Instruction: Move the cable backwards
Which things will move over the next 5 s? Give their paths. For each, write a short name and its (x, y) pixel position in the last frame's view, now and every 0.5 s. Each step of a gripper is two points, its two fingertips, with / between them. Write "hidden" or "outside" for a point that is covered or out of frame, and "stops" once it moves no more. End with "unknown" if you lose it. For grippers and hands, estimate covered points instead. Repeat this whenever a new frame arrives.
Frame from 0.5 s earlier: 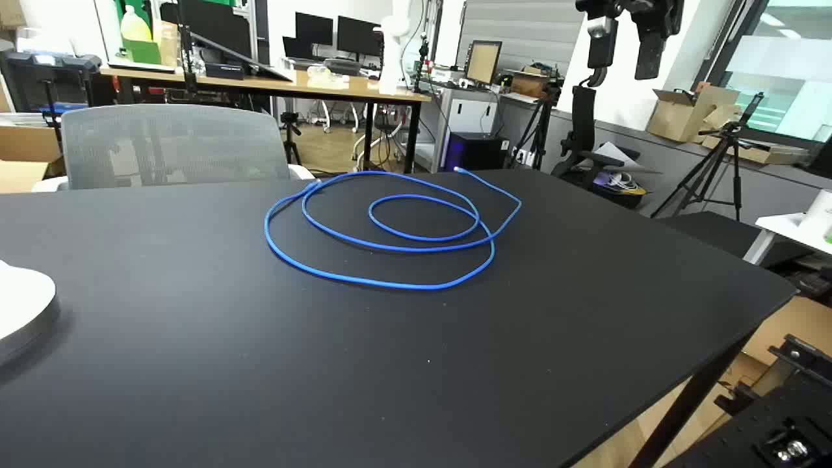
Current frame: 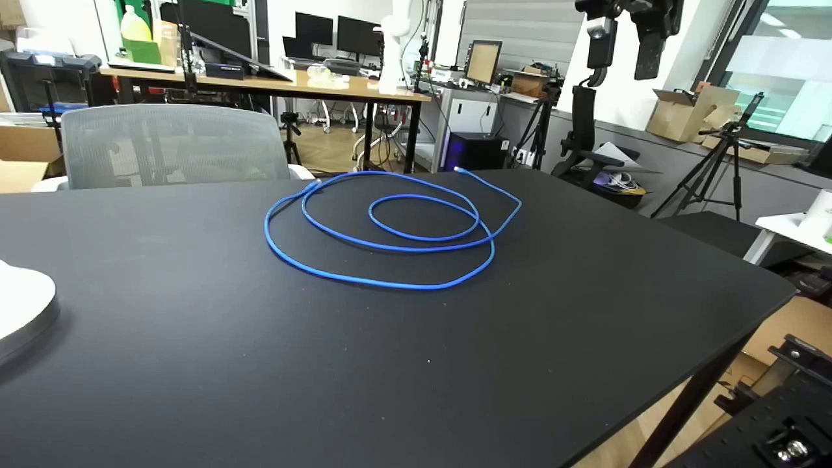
gripper: (642, 78)/(601, 67) (635, 78)/(593, 68) (596, 75)/(555, 77) (580, 82)/(539, 83) (556, 102)/(516, 98) (536, 124)/(501, 121) (506, 144)/(473, 142) (499, 149)/(466, 148) (488, 172)/(456, 173) (481, 197)/(452, 198) (471, 200)/(458, 201)

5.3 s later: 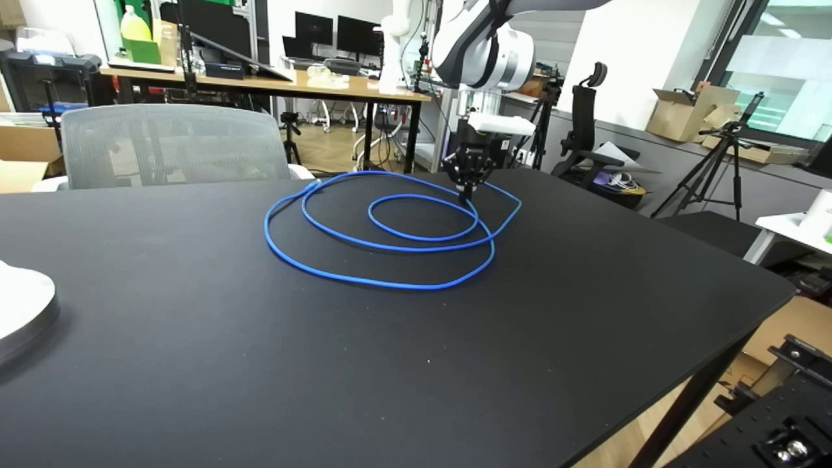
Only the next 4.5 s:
blue ethernet cable: (393, 229) (393, 225) (393, 221) (395, 223) (415, 259) (465, 316) (468, 311) (468, 302) (468, 292) (468, 292)
gripper: (466, 201)/(462, 201) (465, 200)/(463, 199) (459, 167)/(456, 167) (477, 150)/(474, 150) (525, 169)/(522, 169) (601, 214)/(597, 214) (610, 232)/(607, 231) (602, 230)/(599, 229) (596, 228)/(587, 226) (596, 214)/(565, 208)

